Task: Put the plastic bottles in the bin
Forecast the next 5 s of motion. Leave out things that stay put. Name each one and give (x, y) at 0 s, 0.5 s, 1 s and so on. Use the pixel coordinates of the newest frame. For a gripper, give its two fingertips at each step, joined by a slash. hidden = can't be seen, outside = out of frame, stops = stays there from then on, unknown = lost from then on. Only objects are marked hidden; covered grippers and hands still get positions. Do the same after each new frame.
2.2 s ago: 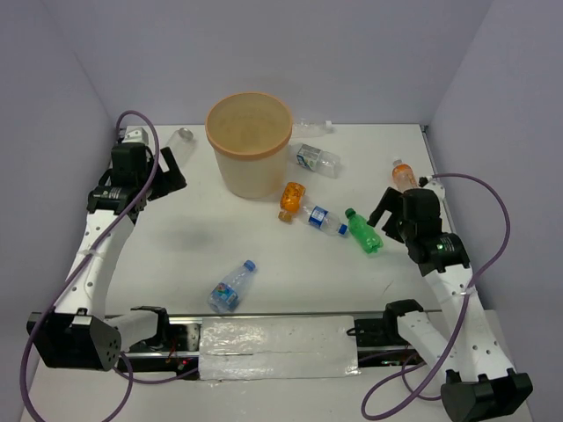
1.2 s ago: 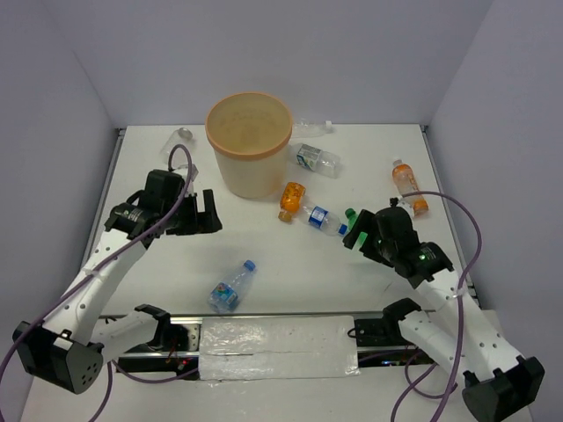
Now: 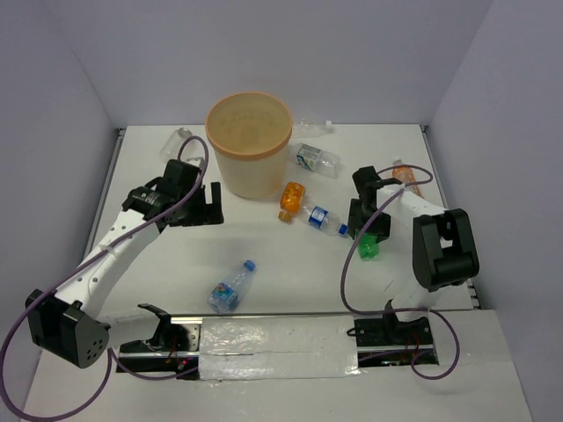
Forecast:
green plastic bottle: (367, 236) (366, 197) (309, 134) hidden hidden hidden hidden hidden hidden hidden hidden
clear bottle with silver cap: (179, 147) (179, 147) (179, 147) (179, 147) (179, 147) (179, 147) (179, 147) (179, 147) hidden (210, 55) (255, 119)
robot's left gripper: (192, 221)/(222, 219) (193, 197)/(224, 194) (187, 193)/(217, 185) (167, 187)/(193, 173) (149, 156)/(177, 145) (152, 144)/(179, 141) (156, 140)/(182, 142) (164, 150)/(184, 152) (154, 127)/(177, 126) (211, 69)/(235, 73) (237, 129)/(261, 131)
robot's right gripper: (355, 238)/(378, 241) (354, 199)/(375, 203) (284, 109)/(307, 112) (250, 108)/(279, 114) (272, 94)/(305, 99) (311, 109)/(347, 112) (327, 126)/(365, 126) (324, 125)/(362, 125) (331, 127)/(369, 129) (357, 195)/(392, 202) (353, 207)/(387, 215)

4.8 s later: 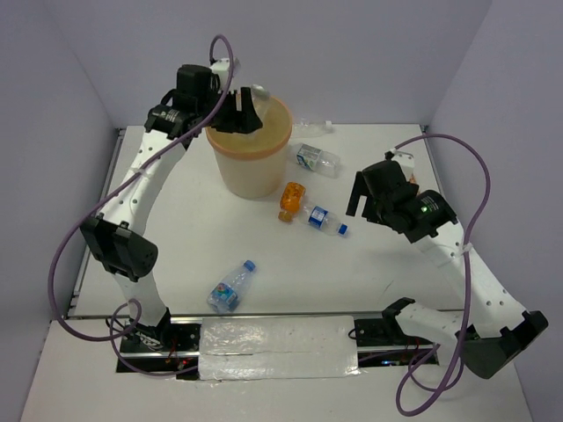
clear bottle with silver cap: (255, 111) (255, 130) hidden hidden hidden hidden hidden hidden hidden hidden hidden
bottle with light blue label and cap: (232, 287) (232, 287) (232, 287) (232, 287) (232, 268) (231, 179) (230, 107) (242, 112) (253, 146) stops
bottle with dark blue label and cap: (322, 219) (322, 219) (322, 219) (322, 219) (322, 219) (322, 219) (322, 219) (322, 219) (322, 219) (320, 213) (334, 205)
small orange juice bottle: (291, 201) (291, 201) (291, 201) (291, 201) (291, 201) (291, 201) (291, 201) (291, 201) (291, 201) (284, 200) (281, 195)
robot's left gripper: (239, 121)/(260, 123) (237, 118)/(264, 120) (216, 161)/(245, 167) (218, 262)/(246, 270) (221, 282)/(247, 289) (236, 255)/(254, 262) (223, 103)/(244, 102) (228, 111)/(256, 107) (212, 109)/(243, 106) (206, 140)/(237, 136) (206, 139)/(237, 136)
robot's right gripper: (354, 206)/(389, 214) (345, 213)/(378, 219) (339, 216)/(371, 222) (335, 217)/(367, 222) (332, 217)/(364, 222) (330, 211)/(362, 216) (330, 206)/(362, 211) (332, 216)/(364, 219) (328, 221)/(358, 217) (314, 216)/(341, 208) (325, 220)/(344, 218)

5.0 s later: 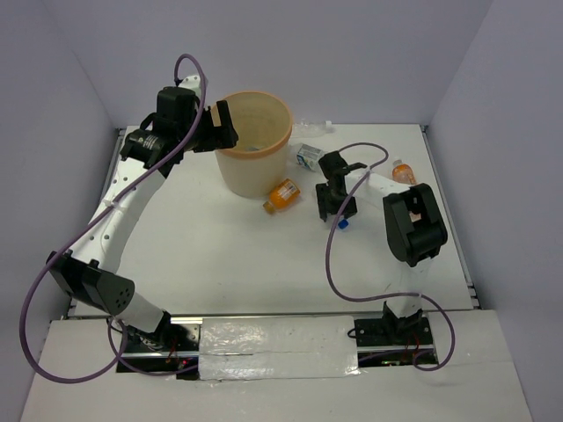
bottle with dark blue label and cap: (334, 207) (332, 162) (282, 79) (238, 136) (248, 150) (249, 150) (249, 150) (249, 150) (249, 150) (249, 150) hidden
tall orange bottle with white cap: (409, 188) hidden hidden (409, 188) (409, 188) (409, 188) (407, 186) (399, 164) (353, 107) (268, 81) (242, 135)
robot's left gripper: (206, 139)/(237, 136) (193, 134)/(226, 130) (163, 150)/(197, 141) (166, 162)/(200, 152) (164, 154)/(198, 144) (168, 153)/(201, 144) (176, 160)/(208, 152) (181, 163)/(213, 157) (179, 154)/(211, 147) (166, 161)/(199, 152) (161, 165)/(195, 155)
robot's right gripper: (325, 220)/(344, 218) (324, 176)/(346, 177) (267, 90)/(290, 94) (235, 116)/(265, 118) (392, 135)/(422, 151) (402, 184)/(431, 191) (393, 194)/(422, 194) (398, 191)/(410, 192) (336, 103)/(353, 104) (244, 92)/(260, 91) (251, 89)/(283, 89)

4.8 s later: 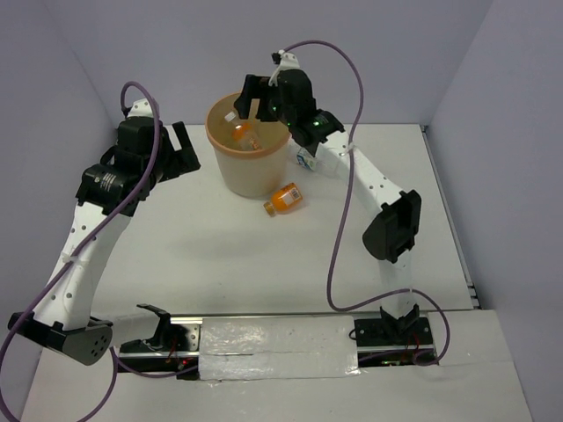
small orange juice bottle: (284, 200) (284, 200) (284, 200) (284, 200) (291, 197) (303, 126) (288, 115) (267, 134) stops
robot's left gripper: (162, 166)/(195, 156) (163, 163)/(197, 153) (170, 166)/(203, 157) (162, 163)/(196, 154) (160, 168)/(195, 159) (152, 174)/(187, 166) (144, 177)/(180, 168) (141, 173)/(178, 165) (144, 171)/(181, 163) (151, 169)/(187, 162) (160, 167)/(194, 162)
robot's right gripper: (235, 103)/(264, 103) (325, 119)/(358, 128) (294, 200)/(313, 217) (280, 191)/(296, 211) (282, 193)/(293, 207) (301, 134)/(319, 143) (255, 81)/(280, 88) (287, 86)/(320, 92) (327, 129)/(356, 125) (323, 149)/(348, 140) (316, 158)/(338, 148)

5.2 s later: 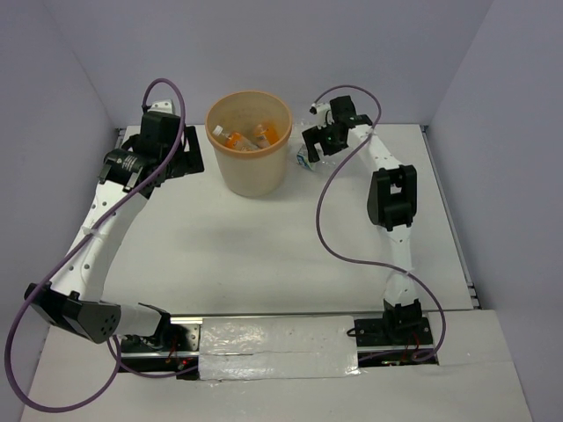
clear bottle with green and white label: (314, 159) (313, 162) (325, 141) (275, 99) (254, 123) (248, 124) stops
clear unlabelled bottle with white cap: (310, 127) (310, 127) (310, 127) (310, 127) hidden (310, 127) (310, 127) (310, 127) (310, 127) (310, 128) (323, 127)
robot's left gripper: (161, 168)/(196, 162) (163, 169)/(197, 162) (160, 168)/(195, 162) (156, 166)/(190, 158) (148, 167)/(183, 157) (149, 166)/(184, 157) (144, 164)/(179, 156) (136, 166)/(171, 156) stops
robot's right gripper: (309, 161)/(330, 152) (312, 178)/(327, 172) (327, 163)/(346, 157) (276, 110)/(297, 103) (250, 120)/(276, 113) (291, 82)/(324, 88) (319, 136)/(332, 159) (312, 118)/(317, 142) (310, 118)/(312, 142) (310, 115)/(312, 138) (320, 133)/(322, 148)

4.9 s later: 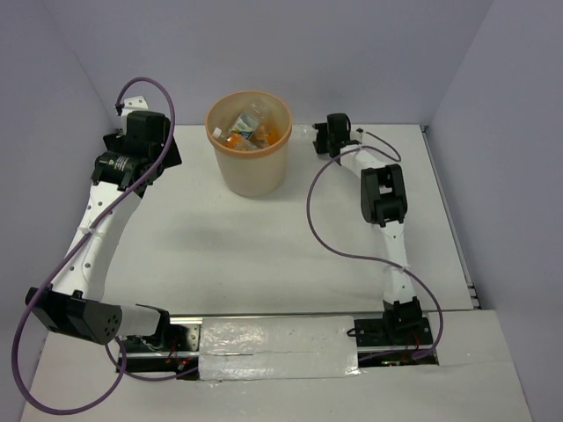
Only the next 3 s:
clear unlabelled bottle with white cap: (313, 132) (371, 105) (342, 94) (275, 113) (268, 122) stops
robot's left gripper: (131, 164)/(166, 154) (136, 164)/(170, 154) (147, 170)/(181, 159) (142, 177)/(176, 166) stops
robot's right gripper: (314, 128)/(315, 142) (381, 100)/(387, 117) (349, 64)/(366, 76) (275, 98)/(293, 104) (267, 98)/(284, 104) (262, 97)/(292, 107) (367, 104)/(401, 118)

